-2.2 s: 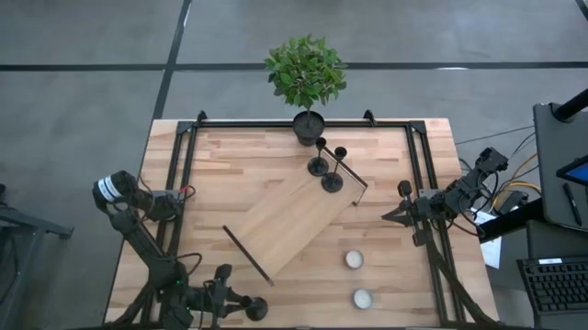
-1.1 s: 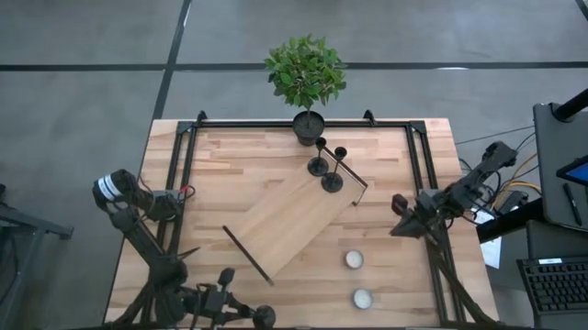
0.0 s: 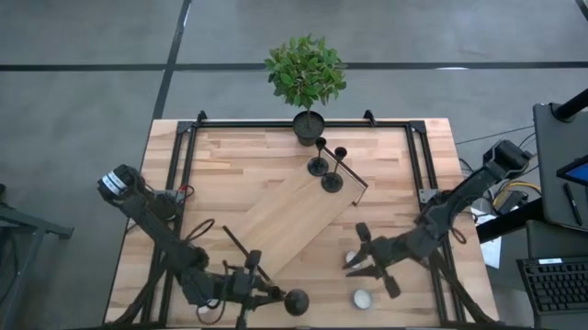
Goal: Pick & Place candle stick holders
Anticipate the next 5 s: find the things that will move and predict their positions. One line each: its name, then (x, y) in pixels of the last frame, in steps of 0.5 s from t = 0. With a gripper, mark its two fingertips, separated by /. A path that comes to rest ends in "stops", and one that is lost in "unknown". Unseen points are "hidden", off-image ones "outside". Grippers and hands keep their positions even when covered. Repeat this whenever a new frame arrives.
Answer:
black candlestick holder: (291, 300) (296, 286) (296, 285) (298, 281) (298, 280) (299, 278) (306, 269) (323, 235) (340, 202) (348, 189) (348, 188)
robot's left gripper: (285, 296)/(285, 298) (292, 281)/(292, 283) (292, 281)/(292, 283) (293, 278)/(293, 280) (294, 277)/(294, 279) (294, 276)/(294, 280) (293, 274)/(293, 287) stops
robot's right gripper: (345, 274)/(343, 269) (313, 289)/(310, 278) (298, 289)/(296, 277) (293, 283)/(291, 273) (291, 282)/(290, 276) (291, 280)/(291, 279) (299, 268)/(299, 267) (332, 211)/(332, 211) (342, 188)/(343, 188) stops

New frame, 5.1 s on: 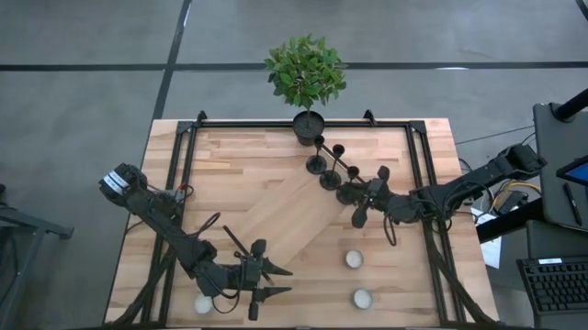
robot's left gripper: (292, 274)/(292, 287) (292, 273)/(292, 287) (292, 273)/(292, 287) (292, 273)/(292, 287) (291, 270)/(291, 283) (294, 275)/(292, 288) (305, 264)/(304, 277) (306, 261)/(304, 274) (291, 259)/(289, 270) (276, 306)/(272, 316) (227, 314)/(226, 324)
robot's right gripper: (344, 184)/(344, 183) (343, 186)/(346, 180) (342, 184)/(348, 176) (351, 192)/(355, 183) (359, 222)/(360, 212) (364, 254)/(362, 245) (364, 256)/(364, 252) (370, 265)/(370, 265) (369, 271)/(369, 271) stops

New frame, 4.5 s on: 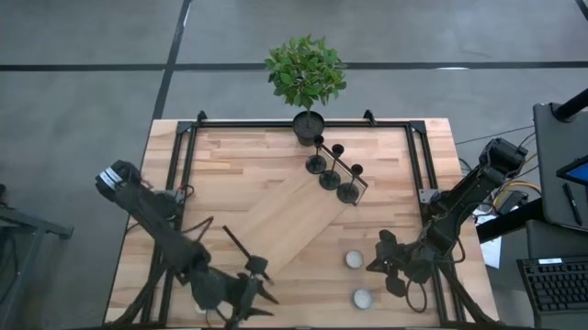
white tealight candle: (204, 303) hidden (204, 303) (204, 303) (204, 303) (204, 302) (204, 300) (206, 294) (229, 259) hidden hidden
robot's left gripper: (276, 306)/(272, 316) (227, 314)/(226, 324) (205, 294)/(206, 302) (202, 287)/(204, 295) (203, 288)/(204, 297) (203, 287)/(204, 295) (204, 292)/(204, 292) (205, 284)/(205, 284) (232, 249)/(232, 249) (250, 207)/(250, 207) (243, 214)/(243, 214)

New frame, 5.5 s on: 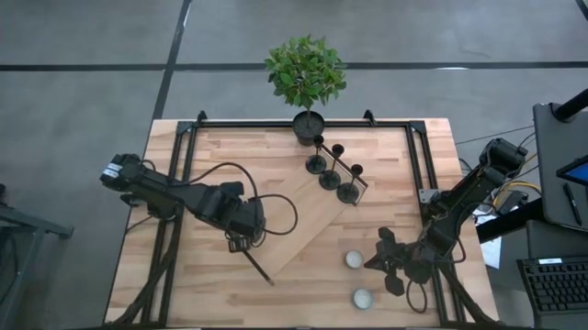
white tealight candle: (354, 259) (354, 259) (354, 259) (354, 259) (354, 259) (354, 259) (354, 259) (355, 259) (356, 261) (339, 249) (322, 237)
robot's left gripper: (246, 217)/(246, 217) (246, 214)/(246, 217) (252, 217)/(253, 224) (269, 265)/(268, 274) (270, 306)/(267, 315) (262, 317)/(259, 326) (256, 325)/outside stops
robot's right gripper: (364, 266)/(364, 266) (364, 266)/(364, 266) (364, 268)/(364, 268) (363, 272)/(362, 269) (366, 270)/(364, 264) (365, 273)/(364, 268) (360, 273)/(359, 267) (359, 269)/(358, 266) (357, 270)/(357, 270) (337, 275)/(337, 275) (313, 249)/(312, 249)

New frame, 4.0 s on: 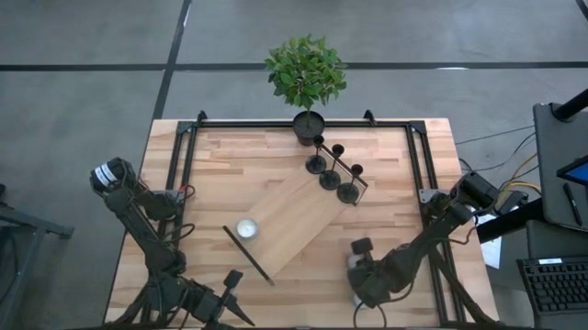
white tealight candle: (356, 261) (339, 249) (322, 237) (305, 225) hidden hidden (300, 235) stops
robot's left gripper: (254, 327)/outside (254, 326)/outside (254, 326)/outside (254, 325)/outside (254, 325)/outside (254, 324)/outside (263, 311)/(260, 320) (285, 284)/(283, 292) (298, 292)/(296, 300) (305, 294)/(303, 302) (304, 295)/(302, 303)
robot's right gripper: (357, 270)/(357, 270) (337, 275)/(337, 275) (313, 249)/(312, 249) (307, 238)/(307, 238) (302, 241)/(302, 241) (298, 246)/(296, 241) (312, 258)/(310, 250) (341, 285)/(338, 278) (362, 302)/(362, 301) (374, 293)/(374, 289) (368, 292)/(369, 285)

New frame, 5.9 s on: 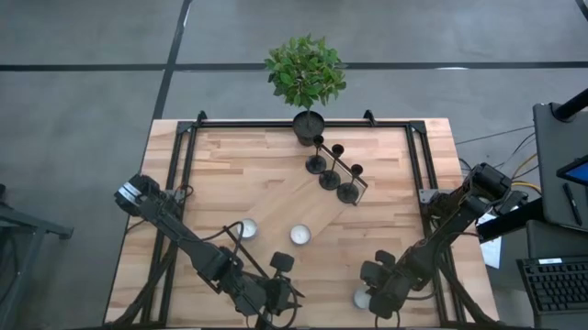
white tealight candle: (363, 299) (363, 299) (363, 299) (364, 300) (348, 303) (333, 304) (328, 300) (326, 299) stops
robot's left gripper: (304, 296)/(302, 304) (304, 296)/(302, 304) (304, 296)/(301, 304) (304, 296)/(301, 304) (305, 309)/(302, 316) (316, 299)/(313, 307) (322, 293)/(318, 300) (321, 296)/(318, 302) (318, 300)/(317, 301) (315, 302)/(314, 304) (318, 294)/(314, 301)
robot's right gripper: (366, 293)/(367, 287) (367, 294)/(368, 289) (367, 294)/(368, 291) (365, 293)/(365, 292) (344, 294)/(344, 294) (330, 292)/(330, 292) (324, 288)/(324, 288) stops

